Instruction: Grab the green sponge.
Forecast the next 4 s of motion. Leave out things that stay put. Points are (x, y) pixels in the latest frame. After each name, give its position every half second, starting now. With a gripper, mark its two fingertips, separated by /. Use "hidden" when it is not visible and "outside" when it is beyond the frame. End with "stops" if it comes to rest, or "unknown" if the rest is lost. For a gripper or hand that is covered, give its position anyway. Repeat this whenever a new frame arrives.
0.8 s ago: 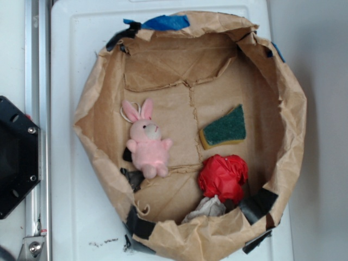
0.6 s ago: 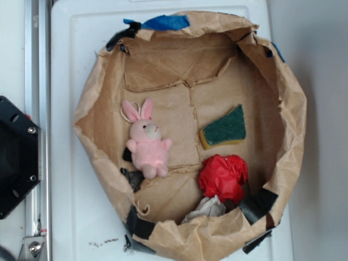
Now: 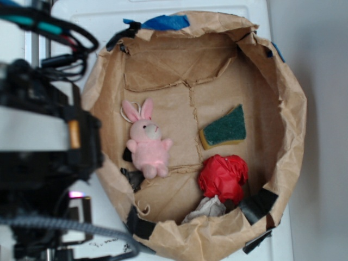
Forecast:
green and yellow sponge: (225, 129) (225, 129) (225, 129) (225, 129) (225, 129) (225, 129) (226, 130) (226, 133) (213, 130)
red crumpled paper ball: (223, 177) (223, 177) (223, 177) (223, 177) (224, 176) (224, 173) (209, 177) (202, 180) (202, 181)
white crumpled paper: (206, 212) (206, 212) (206, 212) (206, 212) (206, 211) (206, 210) (201, 210) (196, 210) (195, 210)
robot's right gripper: (77, 117)/(84, 198) (130, 118)/(149, 178) (156, 110)/(177, 162) (173, 98)/(192, 150) (184, 97)/(203, 147) (211, 93)/(231, 138) (226, 91)/(247, 133) (232, 106)/(245, 136) (228, 109)/(238, 131)

